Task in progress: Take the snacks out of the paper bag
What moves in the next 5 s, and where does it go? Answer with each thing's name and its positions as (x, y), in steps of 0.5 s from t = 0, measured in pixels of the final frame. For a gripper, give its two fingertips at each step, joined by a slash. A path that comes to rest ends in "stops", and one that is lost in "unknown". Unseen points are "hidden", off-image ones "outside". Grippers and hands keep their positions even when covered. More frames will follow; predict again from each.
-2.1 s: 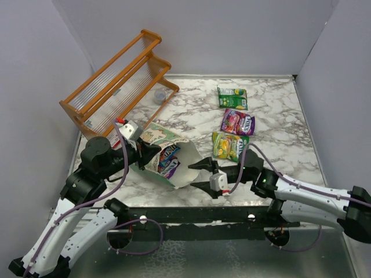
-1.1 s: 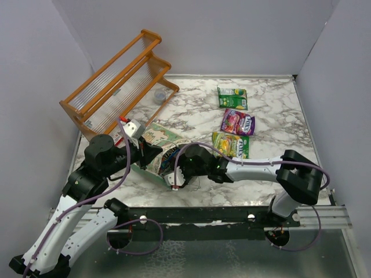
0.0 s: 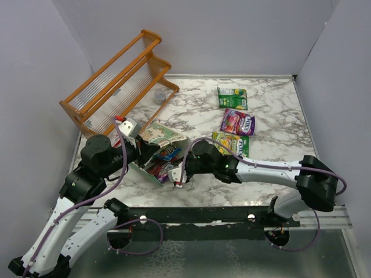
green patterned paper bag: (160, 152) (161, 151) (158, 152) (161, 152) (161, 153) (162, 154) (161, 155) (161, 156) (161, 158) stops
purple Fox's candy packet: (162, 170) (166, 169) (179, 161) (218, 124) (245, 100) (258, 90) (255, 91) (247, 93) stops
blue snack bar: (169, 153) (169, 154) hidden (169, 160) (169, 161) (168, 163) (168, 163) (167, 165) (166, 167) stops
green and yellow Fox's candy packet: hidden (155, 153) (157, 153) (157, 153) (157, 153) (158, 155) (158, 155) (157, 157) (157, 159) (158, 160) (159, 162)
robot's left gripper: (160, 146)/(160, 146) (154, 140)/(154, 141) (144, 134)/(145, 134) (143, 133)/(143, 133) (143, 133)/(143, 133) (143, 134)/(143, 134) (145, 134)/(145, 135) (144, 135)/(144, 135) (144, 135)/(144, 135) (156, 139)/(156, 139) (159, 140)/(159, 140)
robot's right gripper: (172, 164)/(171, 164) (177, 161)/(177, 160) (192, 152)/(192, 151) (231, 119)/(232, 119) (261, 99)/(262, 98) (272, 94)/(273, 94) (262, 98)/(263, 98) (246, 97)/(252, 97) (238, 93)/(251, 93) (215, 137)/(223, 127) (185, 185)/(182, 169)

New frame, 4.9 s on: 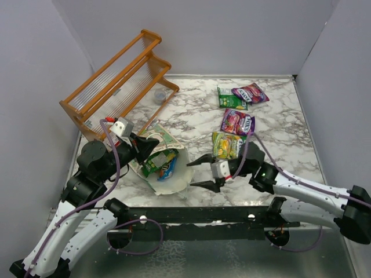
blue snack bar: (167, 169) (167, 169) (166, 169) (172, 160) (177, 152) (202, 128) (242, 116) (261, 112) (258, 107) (259, 110) (260, 111)
robot's right gripper: (190, 182)/(187, 164) (167, 181)/(164, 170) (167, 179)/(164, 170) (164, 176)/(164, 175) (172, 166)/(172, 165) (206, 130)/(207, 129) (247, 113)/(248, 113) (267, 111)/(268, 111) (263, 105)/(263, 107) (267, 110)/(272, 118) (257, 126)/(265, 129)

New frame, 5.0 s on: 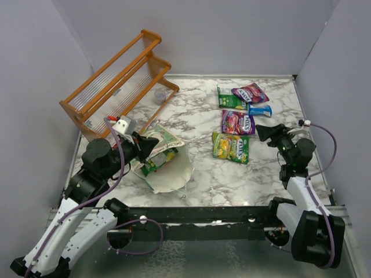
green patterned paper bag: (162, 158) (162, 158) (162, 159) (160, 159) (159, 158) (160, 158) (158, 154) (158, 152) stops
green and yellow Fox's candy packet: (158, 160) (158, 160) (158, 160) (158, 161) (157, 162) (156, 162) (158, 158) (165, 157) (179, 163) (210, 131) (239, 119)
robot's right gripper: (258, 125)/(266, 128) (216, 140)/(222, 128) (173, 188)/(171, 170) (169, 174)/(164, 160) (162, 166)/(157, 155) (164, 164)/(159, 154) (159, 155)/(159, 154) (165, 151)/(165, 150) (185, 161)/(185, 160) (219, 116)/(220, 115) (240, 120)/(241, 120)

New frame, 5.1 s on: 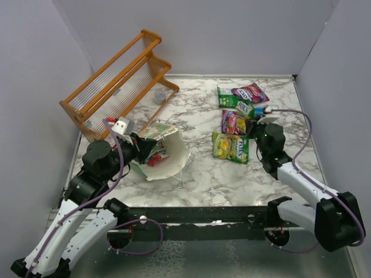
green patterned paper bag: (161, 151) (161, 151) (161, 151) (161, 151) (161, 151) (162, 154) (164, 156) (164, 157) (164, 159) stops
green and yellow Fox's candy packet: (245, 116) (274, 125) (282, 131) (274, 130) (275, 135) stops
robot's left gripper: (157, 140)/(157, 140) (157, 141)/(157, 141) (156, 141)/(157, 141) (157, 141)/(157, 141) (157, 140)/(157, 140) (159, 140)/(159, 140) (169, 148)/(169, 148) (170, 154)/(170, 154) stops
robot's right gripper: (247, 120)/(247, 120) (271, 129)/(272, 130) (279, 133)/(279, 134) (268, 124)/(269, 133) (286, 117)/(294, 133) (236, 119)/(249, 116) (182, 181)/(180, 160) (172, 171)/(170, 162) (166, 185)/(164, 176) (167, 173)/(165, 164) (155, 169)/(152, 158)

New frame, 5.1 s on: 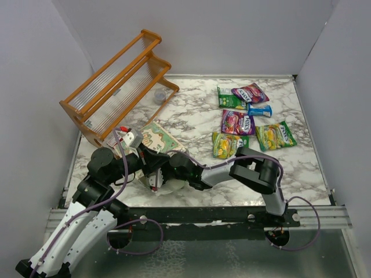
green patterned paper bag: (161, 158) (160, 156) (158, 154) (158, 151) (158, 149) (158, 149) (158, 149) (159, 152) (159, 155) (159, 156) (159, 158)
small red snack packet: hidden hidden hidden (186, 151) (223, 139) (257, 132) (260, 145) stops
robot's left gripper: (170, 156)/(170, 157) (169, 155)/(169, 155) (168, 154)/(168, 154) (162, 149)/(162, 150) (156, 146)/(156, 146) (158, 148)/(158, 148) (157, 148)/(157, 148) (167, 153)/(167, 153) (172, 158)/(172, 158) (170, 161)/(170, 162) (179, 170)/(179, 170)
robot's right gripper: (154, 166)/(152, 157) (155, 159)/(155, 158) (162, 154)/(162, 153) (194, 155)/(195, 154) (227, 116)/(228, 116) (263, 134)/(263, 134) (265, 147)/(268, 150) (250, 130)/(265, 134) (201, 169)/(205, 148) (172, 179)/(170, 164) (190, 166)/(194, 156)

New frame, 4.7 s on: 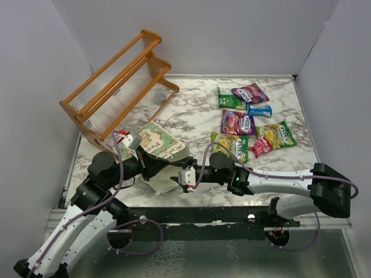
robot's left gripper: (170, 162)/(170, 162) (184, 176)/(184, 176) (177, 162)/(177, 162) (174, 164)/(174, 164) (171, 162)/(172, 162) (170, 162)/(170, 162) (168, 162)/(168, 162) (167, 160)/(167, 160) (167, 157)/(167, 157) (162, 152)/(163, 152) (169, 150)/(169, 151)
robot's right gripper: (170, 177)/(169, 165) (202, 157)/(208, 149) (191, 173)/(196, 161) (171, 185)/(170, 174) (164, 178)/(161, 170) (162, 170)/(160, 162) (160, 163)/(158, 155) (163, 165)/(161, 157) (167, 175)/(167, 163) (169, 175)/(175, 158) (167, 179)/(172, 171)

